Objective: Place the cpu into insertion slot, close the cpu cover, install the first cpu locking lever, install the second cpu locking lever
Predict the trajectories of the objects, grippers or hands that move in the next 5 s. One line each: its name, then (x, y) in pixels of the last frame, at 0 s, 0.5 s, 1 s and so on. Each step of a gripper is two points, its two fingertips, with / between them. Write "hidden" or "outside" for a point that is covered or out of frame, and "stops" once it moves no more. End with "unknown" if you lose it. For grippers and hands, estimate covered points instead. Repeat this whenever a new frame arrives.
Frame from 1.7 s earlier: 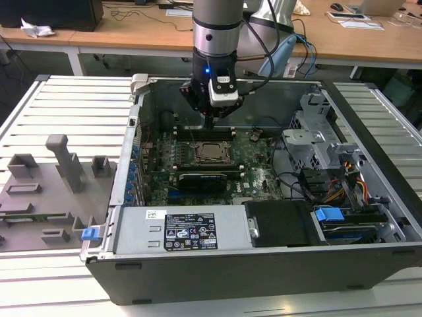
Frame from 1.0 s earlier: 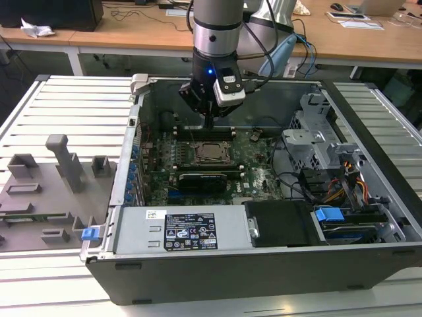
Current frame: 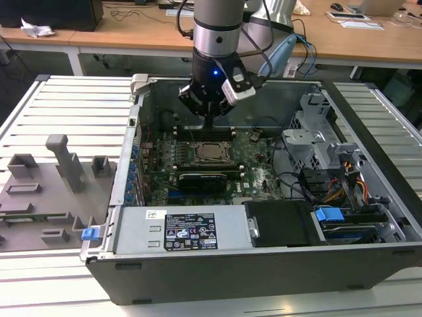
first metal cpu locking lever: (191, 131) (191, 131) (191, 131) (191, 131) (191, 131) (191, 131) (191, 131) (191, 131) (192, 131) (194, 132) (200, 132)
gripper: (209, 129)/(206, 129) (206, 129)/(204, 129) (201, 129)/(201, 129) (195, 129)/(195, 129) (188, 129)/(188, 129) (184, 130)/(184, 130) (182, 128)/(182, 128) (182, 126)/(181, 126) (184, 127)/(184, 127) (190, 127)/(190, 127) (200, 128)/(200, 128)

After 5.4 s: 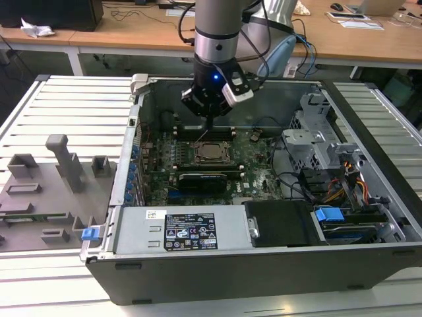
first metal cpu locking lever: (204, 133) (205, 133) (206, 134) (207, 135) (208, 135) (208, 136) (209, 137) stops
gripper: (208, 129)/(208, 129) (211, 129)/(210, 129) (210, 130)/(210, 130) (209, 132)/(209, 132) (210, 132)/(210, 132) (212, 133)/(212, 133) (213, 133)/(213, 133) (213, 133)/(213, 133) (214, 133)/(214, 133) stops

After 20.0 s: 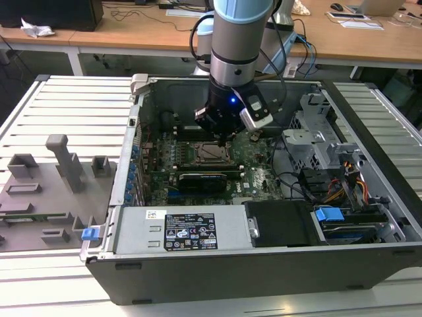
gripper: (221, 145)/(221, 145) (222, 145)/(221, 145) (222, 146)/(222, 146) (222, 147)/(222, 147) (222, 148)/(222, 148) (222, 149)/(222, 149) (222, 151)/(222, 151) (220, 152)/(220, 152) (213, 155)/(213, 155) (210, 157)/(210, 157) (206, 160)/(206, 160)

